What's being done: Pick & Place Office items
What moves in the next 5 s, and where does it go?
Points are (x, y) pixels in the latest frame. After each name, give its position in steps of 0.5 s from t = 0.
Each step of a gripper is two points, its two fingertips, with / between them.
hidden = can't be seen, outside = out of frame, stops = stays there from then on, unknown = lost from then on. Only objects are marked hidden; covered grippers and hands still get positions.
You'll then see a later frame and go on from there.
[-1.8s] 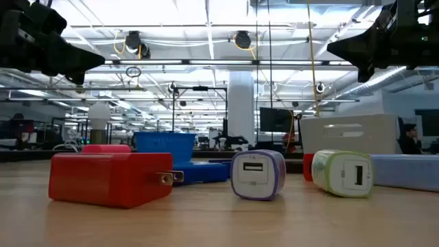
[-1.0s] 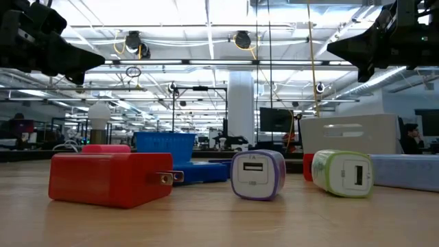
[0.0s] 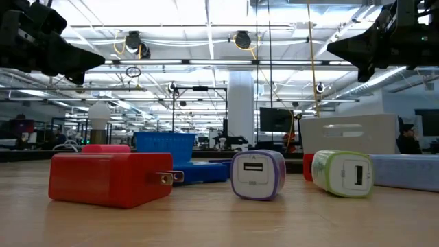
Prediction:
robot's left gripper: (105, 61)/(103, 60) (105, 61)/(103, 60) (105, 61)/(103, 60) (106, 59)/(105, 59) (106, 40)/(104, 39) (102, 21)/(100, 19) (108, 34)/(108, 34) (114, 58)/(114, 58) (116, 69)/(116, 69) (118, 61)/(118, 61) (118, 62)/(118, 61)
robot's right gripper: (332, 62)/(332, 62) (332, 62)/(332, 62) (332, 62)/(332, 62) (332, 62)/(332, 62) (332, 65)/(332, 65) (333, 86)/(333, 86) (336, 65)/(335, 65) (330, 63)/(330, 63) (327, 81)/(326, 82) (330, 61)/(329, 61) (372, 53)/(372, 53)

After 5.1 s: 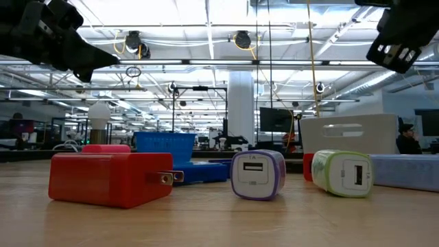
pale blue-gray charger: (410, 172) (410, 172) (410, 172) (410, 172) (410, 172) (412, 172) (408, 147) (378, 48) hidden (355, 17) (355, 24)
robot's left gripper: (118, 62)/(118, 61) (118, 63)/(118, 62) (116, 71)/(115, 70) (116, 71)/(115, 71) (116, 72)/(115, 71) (116, 72)/(115, 71) (116, 72)/(115, 71) (117, 67)/(116, 66) (119, 58)/(119, 57) stops
robot's right gripper: (381, 55)/(380, 55) (388, 68)/(388, 68) (421, 111)/(425, 128) (403, 149)/(419, 159) (396, 185)/(406, 184) (407, 195)/(412, 191) (397, 178)/(398, 177) (360, 9)/(343, 37) outside (359, 7)/(346, 24) (364, 44)/(352, 57)

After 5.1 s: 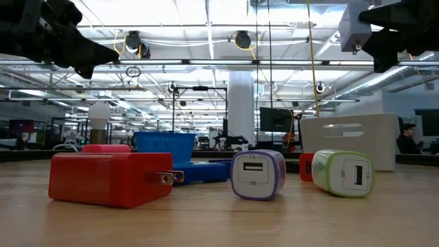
pale blue-gray charger: (355, 26) (351, 29) (338, 28) (325, 43) (322, 79) (338, 115) hidden hidden hidden hidden hidden
robot's left gripper: (120, 57)/(119, 56) (120, 58)/(119, 57) (119, 59)/(119, 58) (119, 60)/(118, 59) (119, 62)/(118, 61) stops
robot's right gripper: (364, 44)/(352, 57) (358, 33)/(348, 48) (342, 23)/(338, 37) (326, 45)/(324, 57) (320, 82)/(323, 90) (336, 120)/(341, 124) (348, 149)/(354, 147) (351, 160)/(357, 157) (349, 159)/(356, 155) (333, 99)/(341, 104) (328, 38)/(325, 42)

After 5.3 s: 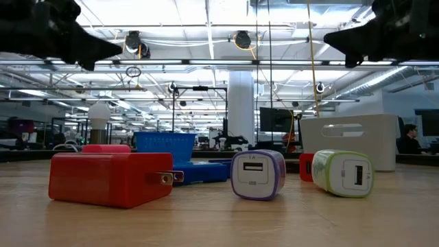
robot's left gripper: (124, 51)/(123, 50) (129, 54)/(129, 54) (129, 46)/(129, 45) (129, 56)/(129, 55) (152, 55)/(152, 55) (215, 69)/(215, 68) (228, 121)/(234, 112) (227, 142)/(238, 137) (224, 158)/(238, 157) (222, 170)/(234, 171) (224, 168)/(221, 175)
robot's right gripper: (328, 43)/(327, 44) (325, 53)/(325, 53) (330, 49)/(330, 49) (335, 43)/(335, 43) (336, 48)/(335, 48) (336, 51)/(336, 51) (336, 53)/(336, 53) (336, 54)/(335, 54) stops

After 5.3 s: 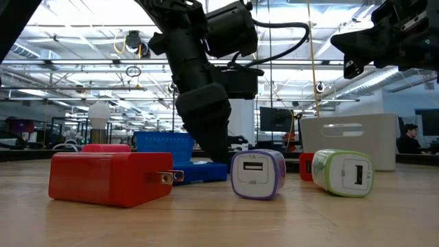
navy blue charger: (225, 167) (223, 160) (221, 8) hidden (120, 4) (108, 20) (107, 43) (108, 54) (111, 53) (126, 53) (154, 87)
robot's left gripper: (223, 170)/(222, 174) (223, 161)/(220, 163) (224, 19)/(217, 1) outside (126, 23)/(114, 5) (116, 26)/(105, 11) (116, 55)/(108, 44) (115, 69)/(108, 60) (117, 65)/(113, 54) (125, 49)/(131, 35) (148, 89)/(158, 85)

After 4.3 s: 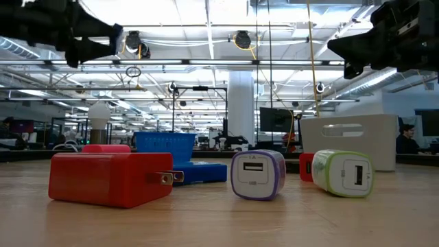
navy blue charger: (115, 39) (143, 73) (160, 93) hidden hidden hidden hidden hidden hidden hidden hidden
robot's left gripper: (119, 50)/(120, 34) (140, 70)/(149, 63) (154, 123)/(163, 121) (159, 141)/(167, 143) (163, 132)/(169, 135) (162, 152)/(166, 159) (162, 153)/(166, 160) (163, 120)/(169, 122) (161, 55)/(160, 51) (142, 40)/(141, 40) (128, 47)/(128, 47)

